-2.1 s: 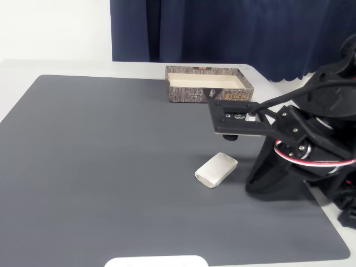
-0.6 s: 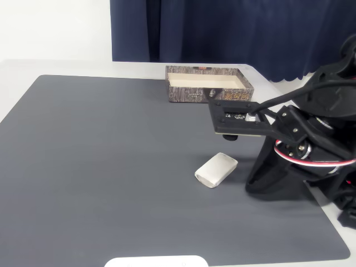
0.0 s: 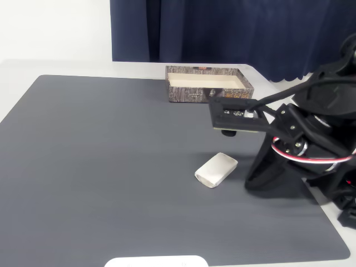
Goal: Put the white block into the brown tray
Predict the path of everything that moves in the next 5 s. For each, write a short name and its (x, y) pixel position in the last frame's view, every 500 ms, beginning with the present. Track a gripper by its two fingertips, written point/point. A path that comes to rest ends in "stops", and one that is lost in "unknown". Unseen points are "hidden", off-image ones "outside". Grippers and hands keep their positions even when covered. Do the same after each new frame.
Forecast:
gripper: (261, 191)/(261, 191) (266, 174)/(266, 174) (246, 162)/(246, 162) (230, 150)/(230, 150) (227, 151)/(227, 151) (223, 153)/(223, 153) (221, 155)/(239, 163) (217, 152)/(245, 165) (207, 156)/(235, 170) (207, 163)/(235, 176) (204, 163)/(231, 177)

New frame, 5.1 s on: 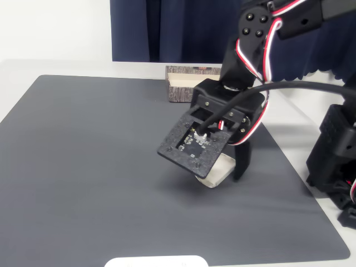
white block: (216, 170) (217, 170) (216, 170) (209, 149) (199, 115) (188, 80) (191, 65) (200, 71) (208, 75) (205, 85) (203, 88)
gripper: (204, 163)/(231, 177) (206, 166)/(231, 179) (211, 168)/(226, 176) (216, 162)/(227, 171) (183, 120)/(190, 129) (182, 74)/(184, 82) (192, 60)/(191, 66) (200, 68)/(200, 74) (206, 70)/(210, 75) (204, 83)/(207, 88) (200, 82)/(203, 88)

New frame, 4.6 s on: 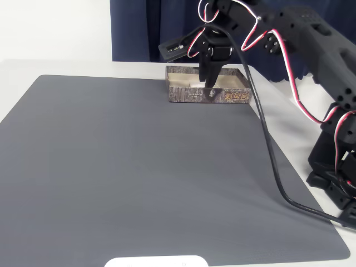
gripper: (202, 84)/(205, 89) (200, 82)/(203, 89) (200, 79)/(205, 89) (195, 78)/(199, 86) (188, 74)/(188, 74) (203, 87)/(203, 87) (244, 146)/(244, 146) (245, 175)/(245, 175) (240, 181)/(240, 181) (246, 191)/(246, 191) (256, 193)/(256, 193)

